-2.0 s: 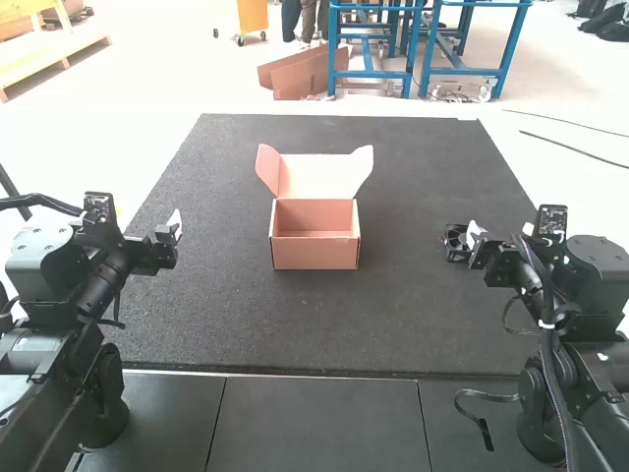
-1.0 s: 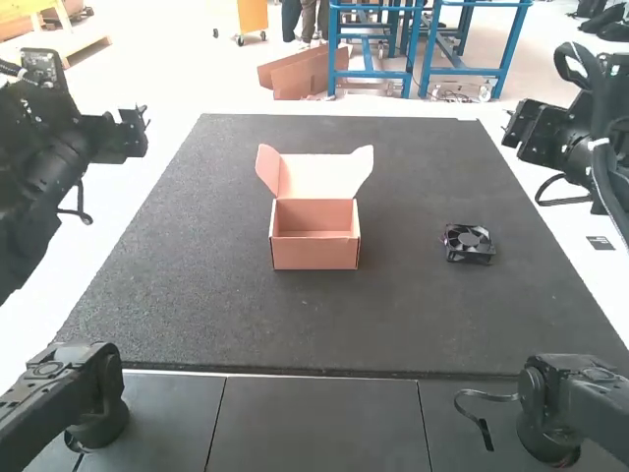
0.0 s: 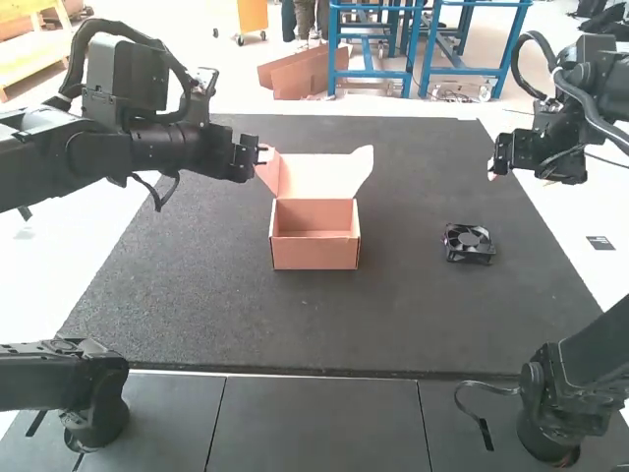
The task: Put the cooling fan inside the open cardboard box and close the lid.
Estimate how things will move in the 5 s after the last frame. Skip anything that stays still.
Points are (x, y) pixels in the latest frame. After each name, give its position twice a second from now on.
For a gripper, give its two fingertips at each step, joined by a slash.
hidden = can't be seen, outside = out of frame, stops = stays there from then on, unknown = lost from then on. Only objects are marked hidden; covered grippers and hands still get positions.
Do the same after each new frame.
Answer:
black cooling fan: (469, 243) (469, 243) (469, 243) (469, 243) (469, 243) (469, 243) (472, 243) (474, 244) (492, 179) (431, 181) (376, 189)
robot's left gripper: (222, 144)/(268, 152) (222, 180)/(266, 191) (220, 173)/(265, 185) (219, 173)/(264, 186) (218, 175)/(263, 188) (218, 168)/(263, 181) (217, 167)/(263, 180) (208, 165)/(255, 176) (210, 165)/(256, 176) (205, 174)/(251, 184) (191, 190)/(239, 201)
robot's right gripper: (494, 175)/(542, 179) (493, 211)/(538, 214) (484, 230)/(525, 233) (487, 231)/(527, 233) (487, 232)/(527, 234) (486, 244)/(526, 246) (492, 249)/(497, 250) (494, 246)/(494, 246) (519, 186)/(519, 186) (468, 186)/(468, 186) (371, 211)/(371, 211)

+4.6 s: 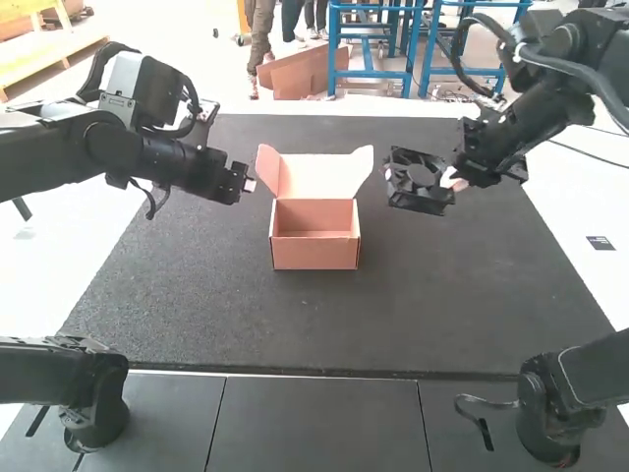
black cooling fan: (419, 181) (366, 191) (323, 202) (318, 216) (314, 230) (312, 238) stops
robot's left gripper: (205, 175)/(251, 185) (184, 189)/(233, 200) (156, 188)/(208, 195) (158, 178)/(210, 184) (159, 160)/(211, 165) (182, 176)/(229, 178) (185, 172)/(230, 168) (203, 170)/(244, 166) (209, 153)/(250, 149) (227, 155)/(268, 153) (226, 159)/(267, 157)
robot's right gripper: (447, 187)/(447, 187) (367, 211)/(367, 211) (345, 202)/(345, 202) (340, 211)/(340, 211) (325, 216)/(341, 219) (339, 139)/(376, 147) (377, 162)/(413, 157) (366, 146)/(401, 142) (360, 151)/(392, 150) (363, 151)/(381, 152) (361, 164)/(374, 165)

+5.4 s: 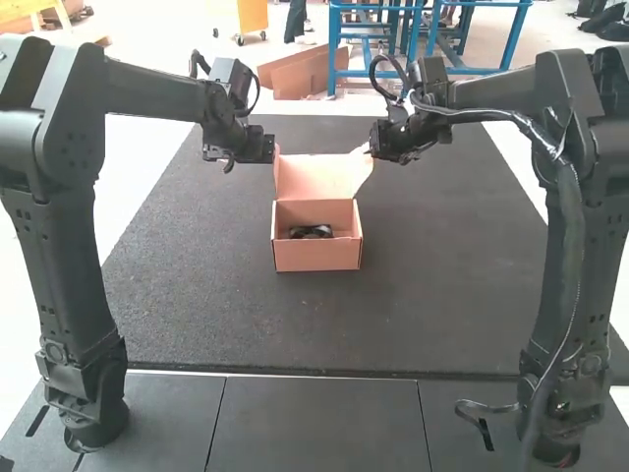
robot's left gripper: (226, 159)/(267, 157) (226, 159)/(267, 158) (226, 163)/(267, 162) (229, 165)/(270, 164) (228, 160)/(269, 158) (218, 162)/(261, 159) (218, 170)/(262, 167) (218, 182)/(262, 178) (225, 193)/(268, 189) (226, 193)/(269, 189) (232, 204)/(275, 201)
robot's right gripper: (361, 155)/(372, 156) (366, 155)/(366, 155) (366, 158)/(366, 158) (353, 162)/(353, 162) (361, 171)/(361, 171) (360, 178)/(360, 178) (362, 183)/(363, 183) (363, 183)/(363, 183) (361, 193)/(361, 193) (354, 202)/(354, 202) (353, 218)/(353, 218)

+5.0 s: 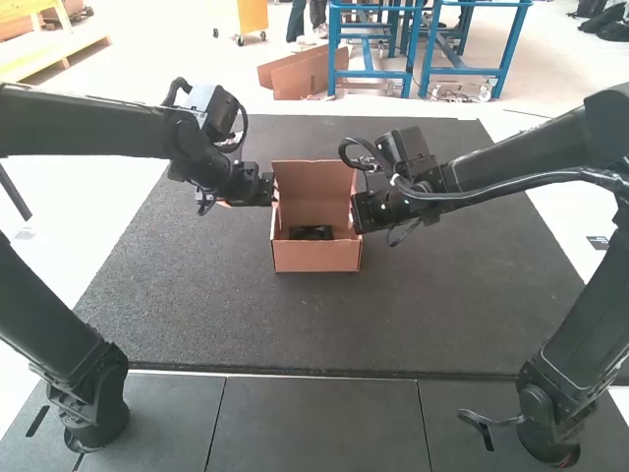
brown cardboard box with lid: (316, 216) (316, 220) (315, 225) (314, 231) (314, 237) stops
robot's left gripper: (232, 204)/(275, 201) (227, 215)/(270, 214) (203, 201)/(249, 201) (224, 146)/(269, 146) (274, 180)/(315, 186) (274, 206)/(316, 213) (284, 226)/(324, 236) (241, 138)/(286, 139) (201, 104)/(248, 101) (185, 131)/(232, 133) (160, 158)/(210, 161)
robot's right gripper: (353, 218)/(353, 218) (354, 225)/(354, 225) (344, 226)/(381, 213) (362, 147)/(405, 141) (380, 150)/(422, 146) (376, 163)/(416, 161) (379, 194)/(419, 192) (379, 188)/(418, 186) (401, 143)/(444, 143) (470, 140)/(517, 143) (491, 180)/(539, 187)

